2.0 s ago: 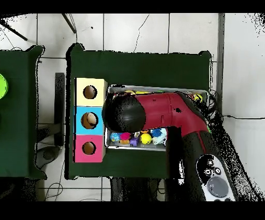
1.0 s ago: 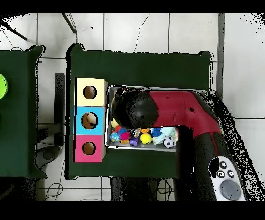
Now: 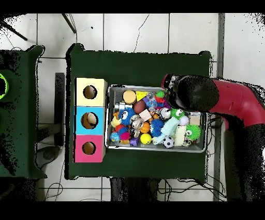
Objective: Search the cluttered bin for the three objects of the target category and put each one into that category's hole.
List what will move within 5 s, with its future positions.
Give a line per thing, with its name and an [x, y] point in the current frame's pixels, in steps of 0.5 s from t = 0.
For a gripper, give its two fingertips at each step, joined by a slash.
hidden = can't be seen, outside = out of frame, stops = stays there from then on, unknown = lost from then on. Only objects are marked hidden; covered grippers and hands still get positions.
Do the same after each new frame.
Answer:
gripper: [173, 79]/[182, 82] [173, 78]/[181, 81] [169, 79]/[178, 82] [171, 78]/[180, 80] [172, 77]/[181, 80] [171, 79]/[179, 82] [174, 80]/[182, 82] [184, 80]/[192, 82] [181, 78]/[189, 79] [167, 77]/[175, 78] [161, 79]/[170, 80]

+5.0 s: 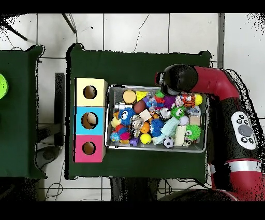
gripper: [161, 79]/[170, 80] [165, 80]/[174, 81] [174, 81]/[183, 82] [172, 81]/[181, 83] [168, 85]/[176, 86] [176, 91]/[184, 93] [181, 94]/[190, 96] [170, 92]/[179, 94] [162, 93]/[170, 94] [164, 94]/[173, 95] [169, 95]/[177, 96]

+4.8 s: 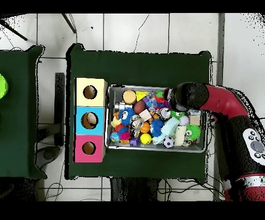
gripper: [168, 95]/[175, 96] [169, 95]/[177, 96] [169, 95]/[177, 96] [177, 96]/[185, 98] [183, 96]/[191, 98] [180, 96]/[188, 99] [175, 95]/[182, 97] [174, 95]/[181, 97] [181, 93]/[189, 95] [187, 91]/[195, 93] [186, 91]/[194, 94]

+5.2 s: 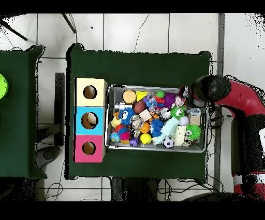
gripper: [181, 96]/[189, 98] [177, 99]/[185, 101] [173, 101]/[180, 103] [171, 102]/[178, 104] [176, 100]/[184, 102] [180, 98]/[188, 100] [181, 98]/[189, 100] [181, 99]/[189, 101] [179, 100]/[186, 102] [174, 105]/[182, 106] [173, 104]/[180, 106]

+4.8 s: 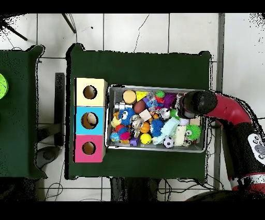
purple spiky ball: [169, 100] [169, 100] [169, 100] [170, 100] [171, 100] [171, 100] [169, 99] [168, 99] [168, 98] [170, 96] [172, 92]
multicolored rope ball: [180, 100] [180, 100] [181, 100] [181, 100] [181, 100] [181, 100] [181, 98] [181, 96] [181, 96] [183, 94] [184, 91]
green spiky ball with eyes: [177, 113] [177, 113] [177, 113] [177, 112] [177, 112] [177, 112] [176, 112] [176, 111] [176, 111] [175, 110] [175, 107]
gripper: [174, 105]/[181, 107] [173, 103]/[180, 105] [174, 103]/[180, 105] [176, 103]/[180, 104] [178, 103]/[178, 103] [178, 103]/[178, 103] [177, 103]/[177, 103] [176, 100]/[176, 100] [176, 101]/[176, 101] [178, 101]/[178, 101] [180, 96]/[180, 96]

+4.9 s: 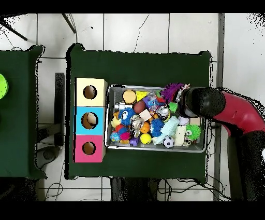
purple spiky ball: [172, 92] [171, 92] [169, 95] [166, 101] [163, 106] [164, 106] [164, 106] [161, 105] [152, 107] [149, 108] [149, 105]
multicolored rope ball: [184, 91] [183, 91] [181, 95] [177, 100] [174, 105] [175, 105] [175, 105] [172, 104] [163, 107] [160, 108] [168, 102]
green spiky ball with eyes: [175, 107] [174, 107] [173, 110] [170, 115] [168, 119] [169, 119] [168, 119] [166, 118] [157, 120] [153, 122] [161, 118]
gripper: [180, 97]/[180, 97] [179, 97]/[179, 97] [178, 100]/[178, 100] [172, 108]/[172, 108] [170, 111]/[170, 111] [171, 109]/[171, 109] [173, 110]/[173, 110] [169, 109]/[169, 109] [157, 112]/[157, 112] [156, 114]/[156, 114] [158, 114]/[160, 115]

